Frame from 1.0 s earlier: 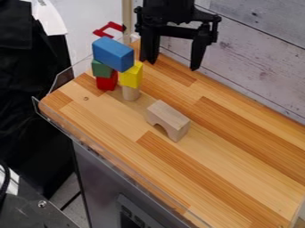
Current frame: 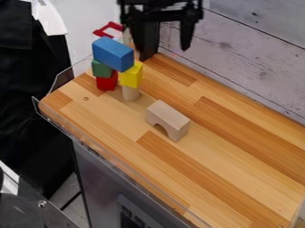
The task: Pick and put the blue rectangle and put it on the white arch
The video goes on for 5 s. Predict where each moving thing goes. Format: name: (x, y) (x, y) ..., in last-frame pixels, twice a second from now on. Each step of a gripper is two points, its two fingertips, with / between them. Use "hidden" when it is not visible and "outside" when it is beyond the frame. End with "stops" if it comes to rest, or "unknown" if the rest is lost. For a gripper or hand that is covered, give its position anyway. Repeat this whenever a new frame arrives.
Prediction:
blue rectangular block: (113, 54) (113, 54) (113, 54) (113, 54) (113, 54) (113, 54) (113, 54) (123, 55) (132, 55) (154, 68) (177, 89)
black robot gripper: (140, 50)/(184, 50) (117, 56)/(155, 44) (105, 57)/(137, 39) (103, 59)/(132, 40) (101, 60)/(126, 42) (101, 60)/(123, 44) (102, 60)/(121, 47) (111, 60)/(130, 47) (121, 60)/(139, 47) (141, 73)/(160, 60) (163, 94)/(183, 80)

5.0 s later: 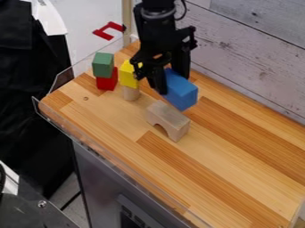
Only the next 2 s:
blue rectangular block: (177, 89) (176, 102) (175, 103) (173, 105) (172, 106)
black robot gripper: (163, 94)/(183, 80) (164, 107)/(184, 93) (163, 108)/(182, 94) (162, 110)/(180, 95) (161, 111)/(179, 97)

